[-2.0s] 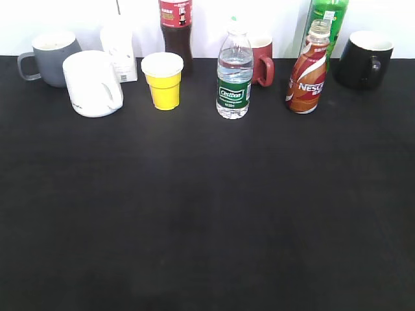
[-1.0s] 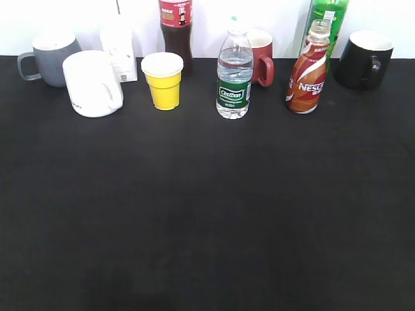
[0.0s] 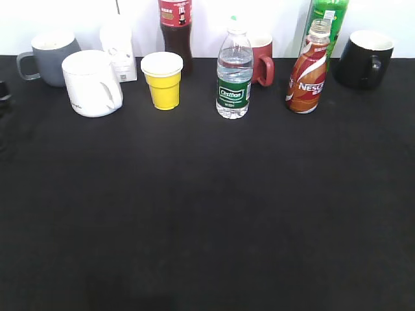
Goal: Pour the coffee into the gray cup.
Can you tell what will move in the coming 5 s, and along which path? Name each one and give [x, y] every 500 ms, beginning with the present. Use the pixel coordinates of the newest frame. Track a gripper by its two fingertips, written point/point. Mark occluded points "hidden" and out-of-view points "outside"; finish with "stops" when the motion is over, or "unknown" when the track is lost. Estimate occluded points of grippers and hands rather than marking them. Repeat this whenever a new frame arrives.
gray mug: [53, 59] [53, 59] [52, 54] [38, 27] [65, 25] [126, 58] [137, 64] [137, 66] [137, 67] [139, 72] [170, 113]
Nescafe coffee bottle: [309, 70] [309, 70] [309, 70] [309, 70] [309, 70] [309, 70] [309, 70] [309, 70] [309, 69] [317, 63] [310, 61]
robot's left gripper: outside/[4, 89] [15, 71]/[36, 69] [32, 65]/[35, 65] outside [12, 5]/[16, 6] [104, 35]/[108, 37] [105, 42]/[109, 44] [105, 43]/[109, 45] [105, 43]/[109, 45] [105, 43]/[109, 45] [146, 89]/[150, 91]
robot's right gripper: outside outside outside outside outside outside [403, 61]/outside [309, 95]/[347, 92] [289, 84]/[322, 82] [284, 86]/[310, 82] [280, 96]/[312, 84]

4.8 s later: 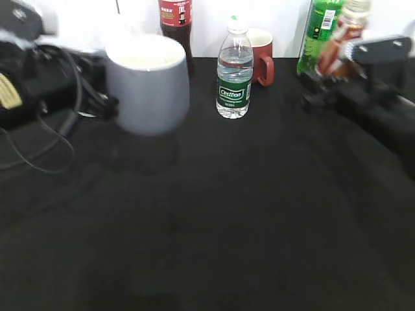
gray mug: [145, 84] [196, 144] [203, 158] [203, 160] [204, 159] [205, 161] [206, 163] [206, 163] [203, 157] [198, 146] [194, 135]
Nescafe coffee bottle: [340, 49] [278, 74] [275, 86] [272, 80] [268, 80] [265, 84] [264, 84] [264, 84] [272, 75] [287, 58] [302, 41]
robot's left gripper: [115, 61]/[118, 63] [176, 111]/[179, 113] [183, 120]/[186, 123] [184, 120]/[186, 123] [184, 120]/[187, 123] [187, 121]/[190, 124] [187, 121]/[190, 124] [187, 121]/[190, 124] [187, 122]/[190, 126] [190, 110]/[193, 113] [170, 103]/[173, 106]
robot's right gripper: [305, 77]/[335, 71] [248, 113]/[278, 92] [267, 107]/[289, 73] [271, 96]/[288, 58] [271, 79]/[284, 39] [272, 77]/[283, 38] [271, 78]/[282, 38] [271, 76]/[282, 37] [271, 76]/[282, 37] [267, 77]/[286, 37] [259, 67]/[294, 50]

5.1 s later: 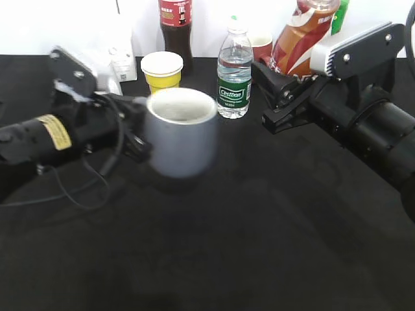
gray mug: [179, 132] [76, 97] [12, 66] [36, 61] [53, 58] stops
Nescafe coffee bottle: [302, 42] [302, 48] [301, 51] [303, 53] [305, 54] [305, 54] [367, 32] [349, 44] [313, 63] [307, 67] [307, 67]
robot's left gripper: [154, 104]/[157, 106] [38, 73]/[42, 75] outside [8, 53]/[12, 54] [27, 56]/[36, 57] [2, 66]/[20, 67] [40, 68]/[61, 73] [64, 73]/[84, 80] [65, 76]/[84, 83] [67, 77]/[86, 83] [17, 174]/[37, 180]
robot's right gripper: [258, 68]/[294, 52] [262, 76]/[296, 62] [262, 76]/[296, 62] [266, 80]/[300, 67] [266, 80]/[300, 67] [266, 80]/[301, 67] [326, 50]/[363, 46] [294, 79]/[322, 74] [283, 85]/[314, 80] [303, 82]/[337, 77] [345, 157]/[386, 152]

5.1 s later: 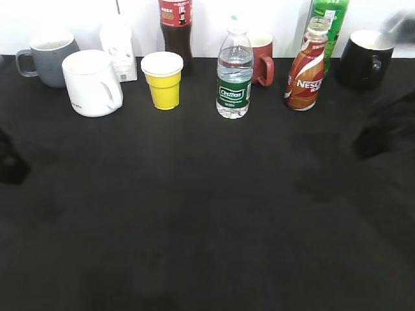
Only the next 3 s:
robot's left gripper: [3, 170]/[25, 177] outside outside outside outside outside outside
robot's right gripper: [360, 151]/[404, 147] outside outside outside outside outside outside

